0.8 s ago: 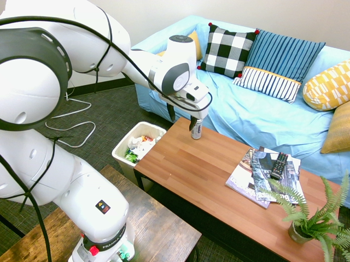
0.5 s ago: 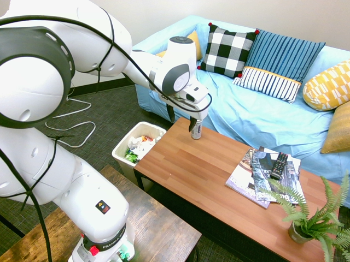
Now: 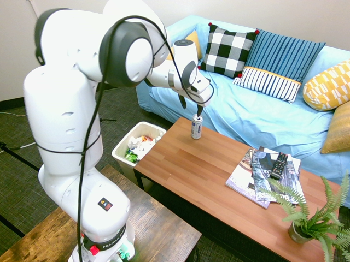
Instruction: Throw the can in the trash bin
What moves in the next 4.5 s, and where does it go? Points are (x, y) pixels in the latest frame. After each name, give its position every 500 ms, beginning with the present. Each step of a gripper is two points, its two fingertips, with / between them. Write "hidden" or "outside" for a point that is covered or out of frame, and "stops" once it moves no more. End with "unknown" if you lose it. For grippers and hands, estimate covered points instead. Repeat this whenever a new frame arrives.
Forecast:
silver drink can: (197, 127) (197, 127) (197, 127) (197, 127) (197, 127) (196, 126) (183, 115) (159, 119) (145, 128) (142, 131)
gripper: (198, 115)/(185, 108) (205, 112)/(195, 105) (206, 120)/(196, 113) (205, 126)/(196, 119) (203, 128)/(194, 121) (202, 128)/(196, 122) (187, 111)/(183, 108) (161, 116)/(156, 114) (148, 125)/(143, 124) (146, 128)/(142, 127)

